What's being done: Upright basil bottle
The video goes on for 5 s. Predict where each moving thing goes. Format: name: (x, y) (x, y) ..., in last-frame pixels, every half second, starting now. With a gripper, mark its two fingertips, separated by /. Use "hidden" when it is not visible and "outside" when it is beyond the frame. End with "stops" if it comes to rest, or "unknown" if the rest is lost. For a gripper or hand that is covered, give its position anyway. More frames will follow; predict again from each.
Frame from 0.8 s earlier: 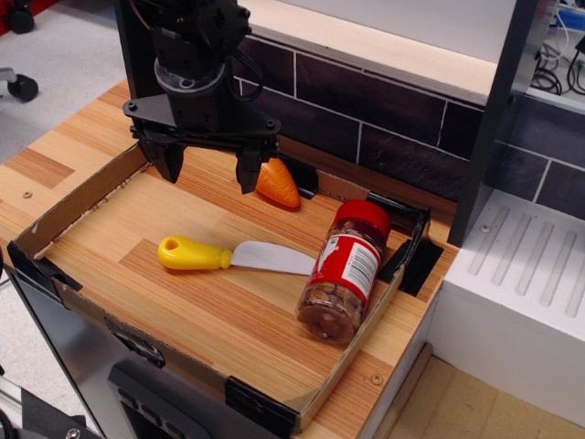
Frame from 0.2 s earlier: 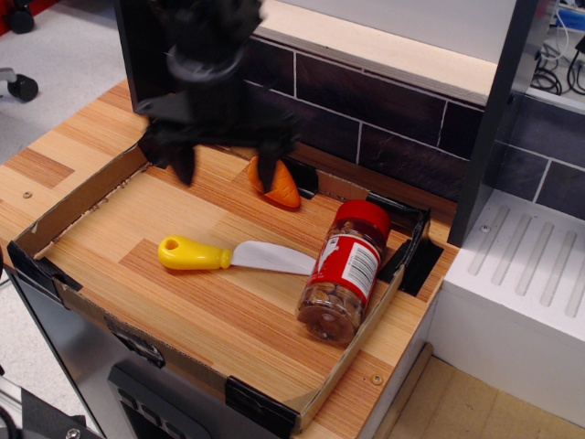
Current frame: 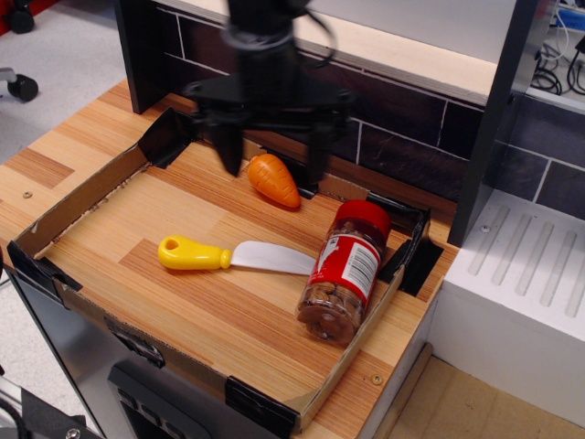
spice bottle with red cap: (345, 271) (345, 271) (345, 271) (345, 271) (343, 271) (344, 273) (346, 268) (335, 257) (320, 244) (327, 247) (322, 270)
black robot gripper: (233, 175)/(314, 183) (278, 187)/(358, 195) (310, 200)/(389, 210) (324, 216)/(401, 228) (326, 228)/(401, 241) (326, 234)/(399, 246) (327, 222)/(401, 236) (312, 204)/(391, 223) (292, 193)/(373, 216) (295, 195)/(376, 220) (316, 195)/(401, 219)

